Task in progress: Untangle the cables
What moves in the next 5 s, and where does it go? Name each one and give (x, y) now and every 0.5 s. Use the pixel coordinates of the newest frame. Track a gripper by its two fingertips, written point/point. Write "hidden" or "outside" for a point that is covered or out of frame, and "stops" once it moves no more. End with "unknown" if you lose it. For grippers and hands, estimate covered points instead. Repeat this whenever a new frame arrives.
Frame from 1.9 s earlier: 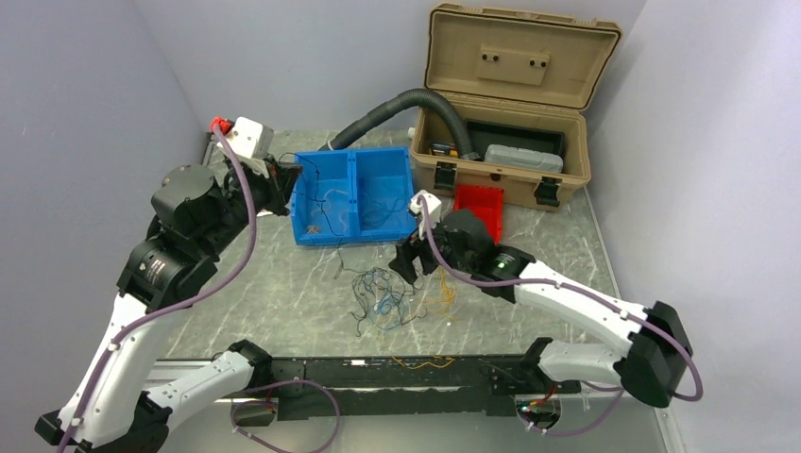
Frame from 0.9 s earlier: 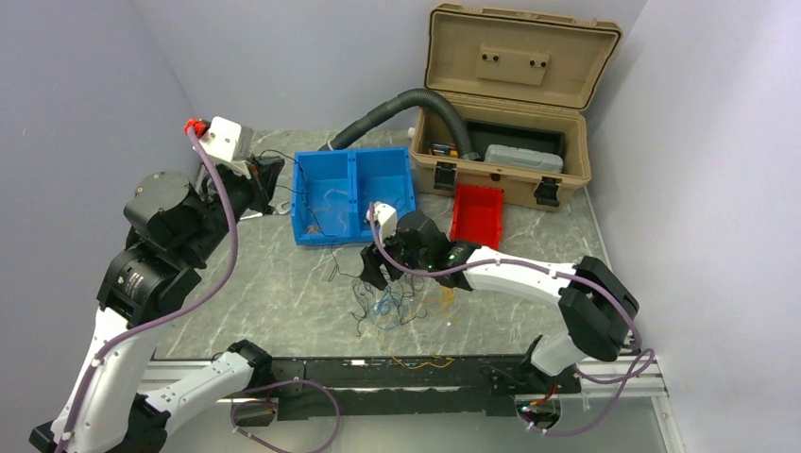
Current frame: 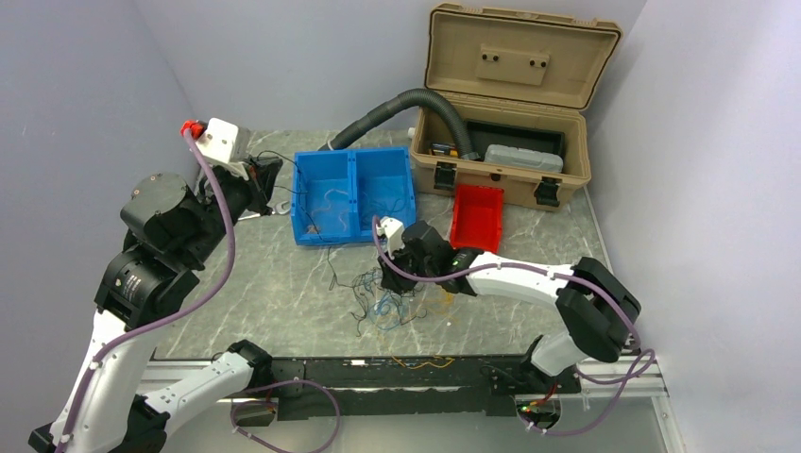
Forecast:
thin black cable: (333, 245) (340, 232) (362, 216) (358, 213) (351, 196) (350, 188) (358, 211) (358, 207) (420, 209) (468, 208) (482, 213)
thin black cable: (393, 297) (382, 290) (379, 285) (374, 288) (378, 288) (378, 287) (390, 289) (398, 293) (400, 293) (406, 290) (411, 287)
robot's left gripper: (282, 158)/(282, 158) (286, 165)/(286, 165) (321, 182)/(321, 182) (311, 170)/(311, 170) (198, 151)/(198, 151) (195, 138)/(195, 138) (224, 177)/(224, 177) (243, 185)/(243, 185) (371, 186)/(371, 186) (460, 199)/(460, 199) (460, 213)/(460, 213)
robot's right gripper: (382, 284)/(387, 279) (379, 261)/(379, 260) (392, 197)/(393, 197) (411, 211)/(411, 211) (503, 201)/(504, 201) (526, 168)/(526, 168) (535, 184)/(536, 184) (578, 200)/(578, 201) (537, 162)/(538, 162) (528, 149)/(529, 149) (511, 151)/(511, 151)

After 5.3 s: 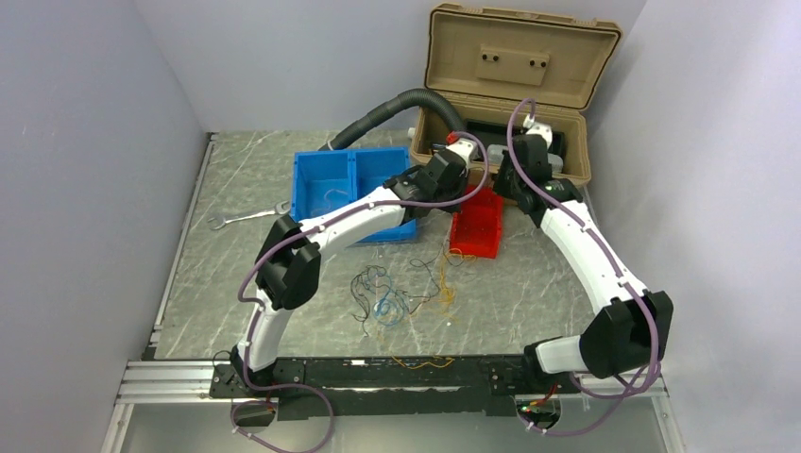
red plastic bin: (477, 222) (477, 222) (475, 222) (472, 222) (476, 232) (478, 243) stops
thin black cable: (478, 219) (476, 227) (473, 230) (470, 232) (472, 240) (472, 250) stops
thin orange cable: (441, 302) (441, 302) (441, 302) (441, 302) (441, 304) (439, 308) (437, 312) (436, 315) stops
robot's left gripper: (460, 201)/(460, 201) (463, 214)/(463, 214) (460, 216)/(474, 223) (447, 201)/(472, 213) (416, 213)/(441, 227) (399, 234)/(422, 248) (395, 260)/(417, 274) (392, 263)/(412, 275) (408, 270)/(423, 280) (412, 280)/(418, 283) (419, 266)/(419, 266)
robot's right gripper: (501, 182)/(501, 182) (488, 210)/(495, 213) (496, 214)/(517, 222) (491, 228)/(508, 235) (494, 242)/(498, 244) (497, 259)/(507, 264) (472, 266)/(492, 271) (434, 301)/(459, 302) (440, 300)/(456, 301) (446, 300)/(447, 300) (451, 306)/(452, 306)

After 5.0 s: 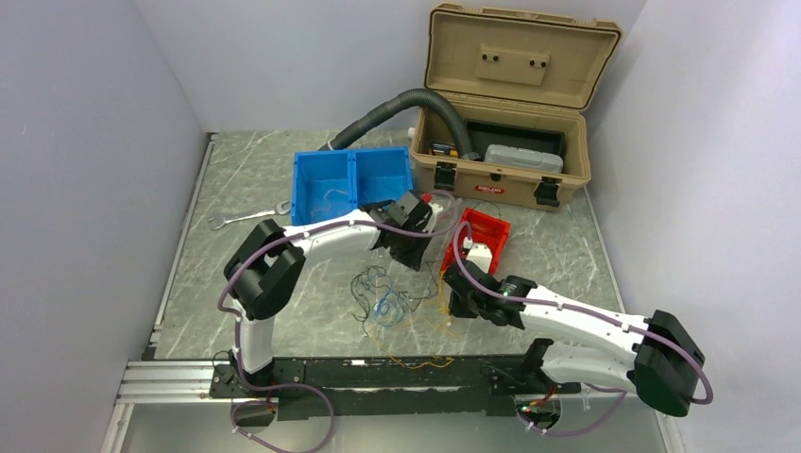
thin black cable: (417, 282) (420, 259) (423, 244) (431, 248) (440, 255) (447, 262) (447, 268) (448, 271) (451, 271) (460, 256) (471, 248)
thin blue cable: (388, 304) (394, 297) (398, 290) stops
thin orange cable: (434, 318) (425, 331) (414, 344) stops
robot's left gripper: (418, 268)/(418, 268) (439, 215)/(439, 215) (448, 208)/(448, 208) (462, 204)/(462, 204) (462, 234)/(462, 234) (462, 234)/(474, 241) (446, 199)/(470, 213) (359, 249)/(387, 259) (331, 263)/(360, 267) (331, 266)/(360, 269) (333, 279)/(360, 282)
robot's right gripper: (451, 305)/(452, 305) (430, 329)/(431, 329) (408, 277)/(434, 273) (495, 229)/(526, 239) (508, 226)/(540, 238) (510, 230)/(544, 243) (486, 246)/(513, 254) (457, 261)/(482, 266) (450, 270)/(461, 273) (461, 255)/(462, 255) (485, 245)/(486, 245)

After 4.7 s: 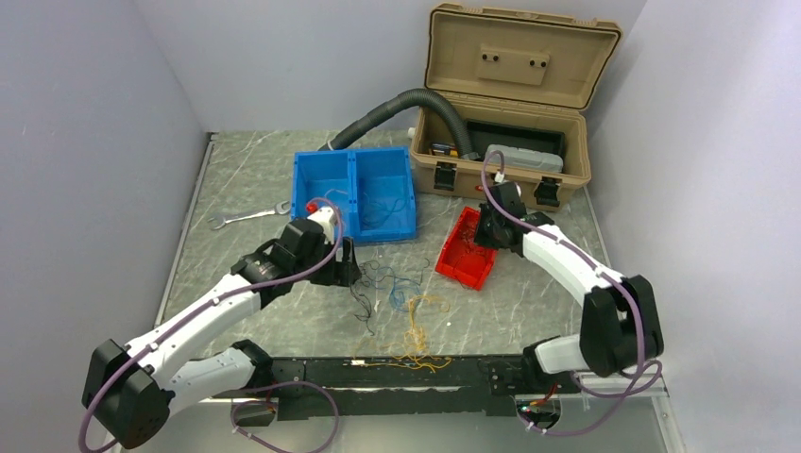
thin black cable: (468, 244) (474, 251) (471, 259) (471, 259) (471, 259) (471, 259) (471, 259) (467, 261) (467, 262) (467, 262) hidden
thin black cable: (367, 290) (367, 290) (366, 291) (359, 273) (373, 241) (440, 244) (477, 248) stops
thin orange cable: (416, 340) (416, 340) (416, 340) (416, 340) (416, 340) (416, 340) (416, 340) (416, 340) (416, 340) (418, 341) (393, 303)
robot's left gripper: (331, 271)/(360, 275) (338, 281)/(363, 283) (353, 288)/(363, 289) (344, 256)/(344, 256) (377, 214)/(377, 214) (454, 211)/(454, 211) (481, 236)/(487, 240) (434, 216)/(464, 235) (334, 255)/(369, 263) (319, 252)/(354, 257) (319, 259)/(352, 263)
robot's right gripper: (476, 241)/(477, 241) (484, 245)/(485, 245) (476, 215)/(499, 220) (464, 237)/(488, 239) (480, 227)/(508, 231) (530, 209)/(559, 223) (530, 215)/(560, 229) (481, 253)/(517, 258) (404, 339)/(437, 323) (400, 353)/(423, 336) (390, 302)/(391, 301)

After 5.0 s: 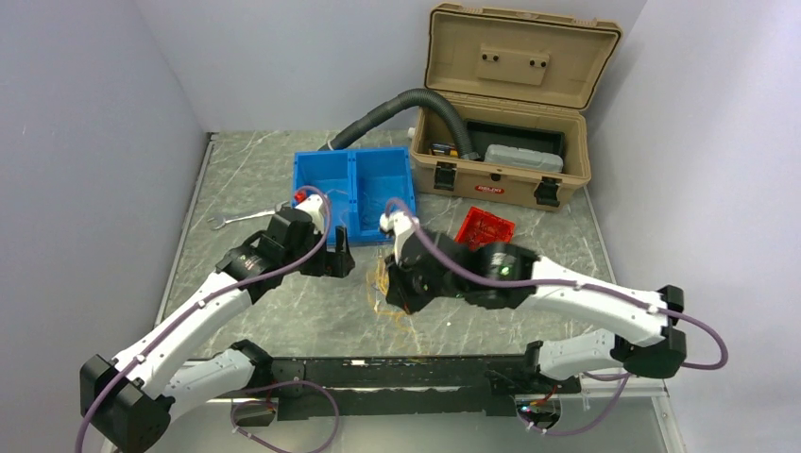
thin blue cable: hidden (399, 290) (399, 290) (399, 290) (399, 290) (399, 290) (399, 291) (399, 291) (398, 283) (391, 239) (386, 205)
thin orange cable: (389, 298) (361, 184) (341, 141) (322, 185) (322, 202) (322, 204) stops
robot's left gripper: (319, 259)/(352, 263) (273, 253)/(310, 245) (233, 260)/(271, 242) (232, 260)/(271, 242) (247, 255)/(286, 243) (259, 265)/(293, 249) (272, 270)/(296, 255) (286, 254)/(287, 253) (271, 232)/(271, 232) (299, 191)/(299, 191) (311, 197)/(332, 192)
robot's right gripper: (389, 297)/(390, 297) (369, 173)/(370, 173) (338, 139)/(339, 139) (328, 172)/(328, 172) (314, 193)/(335, 186) (355, 212)/(389, 200) (389, 284)/(422, 271) (382, 302)/(415, 289) (399, 292)/(400, 292) (390, 222)/(390, 222) (374, 182)/(388, 182)

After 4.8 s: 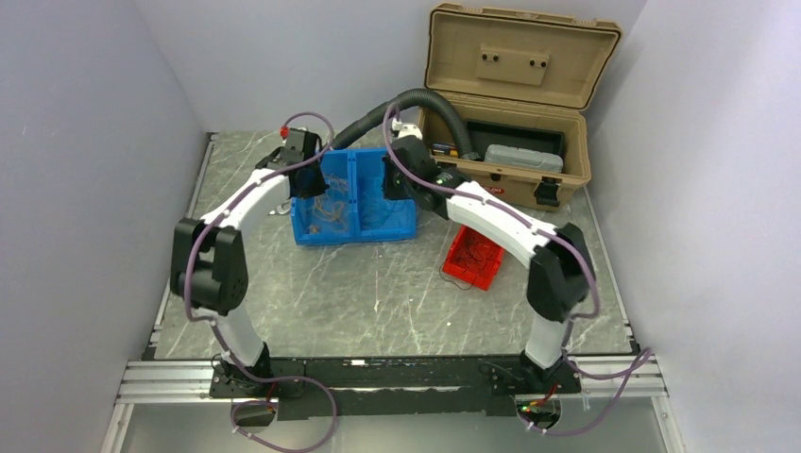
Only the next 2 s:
robot's left gripper: (319, 193)/(321, 192) (294, 181)/(330, 174) (282, 230)/(316, 225) (281, 264)/(313, 259) (281, 268)/(313, 263)
robot's right gripper: (384, 187)/(385, 187) (366, 177)/(400, 175) (430, 208)/(465, 203) (473, 251)/(507, 254) (480, 256)/(513, 261)

